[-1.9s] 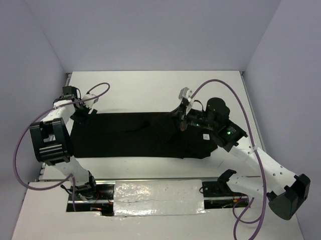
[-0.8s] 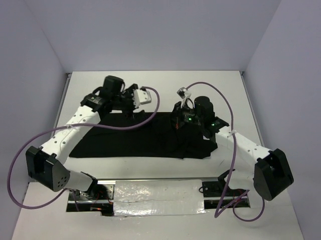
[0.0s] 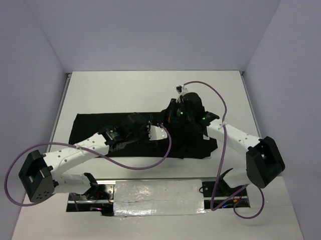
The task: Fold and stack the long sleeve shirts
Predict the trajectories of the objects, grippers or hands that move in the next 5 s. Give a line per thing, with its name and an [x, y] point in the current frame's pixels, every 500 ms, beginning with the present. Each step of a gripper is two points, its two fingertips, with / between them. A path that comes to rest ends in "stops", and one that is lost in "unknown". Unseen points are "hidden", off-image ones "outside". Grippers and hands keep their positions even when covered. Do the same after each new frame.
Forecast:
black long sleeve shirt: [142, 135] [143, 134] [143, 134] [143, 134] [143, 134] [143, 133] [143, 131] [143, 130] [143, 129] [144, 128] [145, 127]
robot's left gripper: [146, 122]/[149, 139] [150, 109]/[157, 124] [150, 102]/[157, 113] [153, 108]/[153, 108] [155, 100]/[155, 100] [149, 95]/[149, 95] [144, 67]/[144, 67] [143, 50]/[143, 50] [142, 41]/[142, 41] stops
robot's right gripper: [160, 116]/[160, 116] [156, 105]/[156, 105] [155, 104]/[155, 104] [156, 112]/[156, 112] [166, 125]/[173, 123] [170, 125]/[181, 124] [180, 119]/[180, 119] [171, 117]/[176, 117] [157, 112]/[166, 110] [174, 102]/[176, 102] [189, 97]/[191, 97]

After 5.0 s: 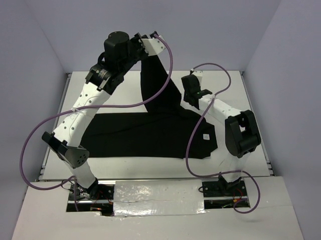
robot's left gripper: [142, 40]/[142, 40] [152, 53]/[152, 53] [150, 52]/[150, 52] [150, 55]/[150, 55] [150, 58]/[150, 58] [141, 64]/[150, 82] [84, 93]/[94, 103] [87, 130]/[91, 141] [91, 128]/[95, 137] [95, 132]/[98, 140] [97, 133]/[97, 133]
robot's right gripper: [189, 97]/[192, 97] [182, 103]/[189, 104] [169, 92]/[180, 87] [155, 79]/[164, 70] [150, 63]/[150, 62] [152, 68]/[152, 68] [156, 68]/[156, 68] [155, 72]/[155, 72] [156, 75]/[156, 75] [157, 76]/[157, 76] [160, 76]/[160, 76]

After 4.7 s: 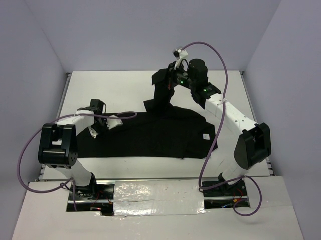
black long sleeve shirt: [144, 130] [145, 130] [145, 130] [146, 128] [148, 123] [150, 119] [147, 120] [144, 122] [143, 123] stops
robot's left gripper: [97, 135]/[97, 136] [97, 129]/[97, 129] [104, 125]/[108, 136] [104, 129]/[105, 131] [101, 124]/[101, 124] [101, 103]/[101, 103] [99, 102]/[100, 104] [89, 91]/[94, 96] [83, 92]/[92, 95] [90, 94]/[100, 96] [99, 94]/[99, 94]
robot's right gripper: [157, 77]/[157, 77] [161, 75]/[161, 75] [162, 76]/[162, 76] [162, 77]/[162, 77] [168, 73]/[168, 73] [193, 30]/[193, 30] [183, 44]/[183, 44] [179, 49]/[179, 49] [175, 52]/[175, 52] [174, 56]/[174, 56] [176, 53]/[176, 53]

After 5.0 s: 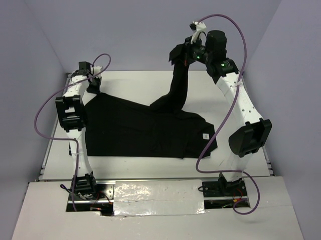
black long sleeve shirt: [142, 124] [141, 124] [145, 133] [144, 134] [144, 134] [144, 134] [143, 132] [141, 125] [141, 123] [143, 131] [142, 133]
robot's left gripper: [99, 94]/[99, 94] [90, 93]/[90, 93] [88, 115]/[88, 115] [88, 131]/[88, 137] [85, 123]/[88, 134] [87, 129]/[90, 137] [86, 132]/[86, 132] [82, 92]/[82, 92] [84, 101]/[84, 101] [82, 121]/[82, 121] [82, 124]/[82, 124]
robot's right gripper: [176, 53]/[176, 53] [178, 60]/[178, 60] [179, 105]/[179, 105] [180, 114]/[180, 114] [179, 114]/[179, 114] [179, 115]/[179, 115] [179, 113]/[179, 113] [187, 60]/[187, 60] [180, 61]/[180, 61] [182, 102]/[182, 102] [179, 116]/[179, 116]

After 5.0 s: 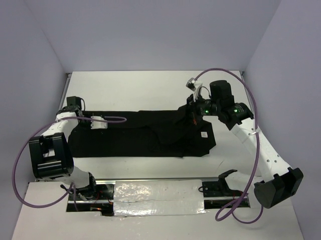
robot's left gripper: [82, 123]/[82, 127] [94, 83]/[100, 98] [160, 101]/[161, 118] [170, 111]/[171, 127] [171, 115]/[171, 115] [168, 89]/[168, 89] [165, 79]/[165, 79] [165, 78]/[165, 78] [162, 89]/[162, 89] [163, 111]/[163, 111] [162, 119]/[162, 119]
robot's right gripper: [179, 117]/[179, 117] [171, 122]/[171, 122] [169, 120]/[169, 120] [170, 118]/[170, 118] [170, 118]/[170, 118] [172, 119]/[178, 118] [175, 116]/[180, 115] [176, 118]/[180, 117] [186, 117]/[192, 118] [189, 114]/[195, 115] [191, 123]/[191, 123]

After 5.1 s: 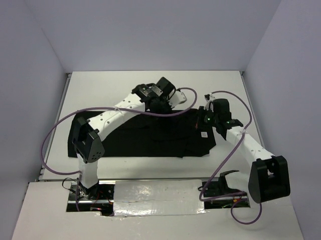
robot's left gripper: [159, 114]/[159, 114] [160, 98]/[160, 98] [160, 106]/[160, 106] [165, 126]/[165, 126] [167, 133]/[167, 142] [167, 129]/[168, 141] [152, 115]/[157, 122] [152, 116]/[157, 122] [154, 119]/[154, 119] [152, 114]/[155, 118] [147, 99]/[155, 110]
robot's right gripper: [188, 123]/[188, 123] [170, 131]/[170, 131] [169, 122]/[169, 122] [180, 122]/[180, 122] [187, 121]/[191, 124] [192, 119]/[193, 120] [184, 119]/[186, 120] [181, 118]/[184, 120] [182, 115]/[182, 115] [182, 113]/[183, 113] [188, 110]/[197, 113]

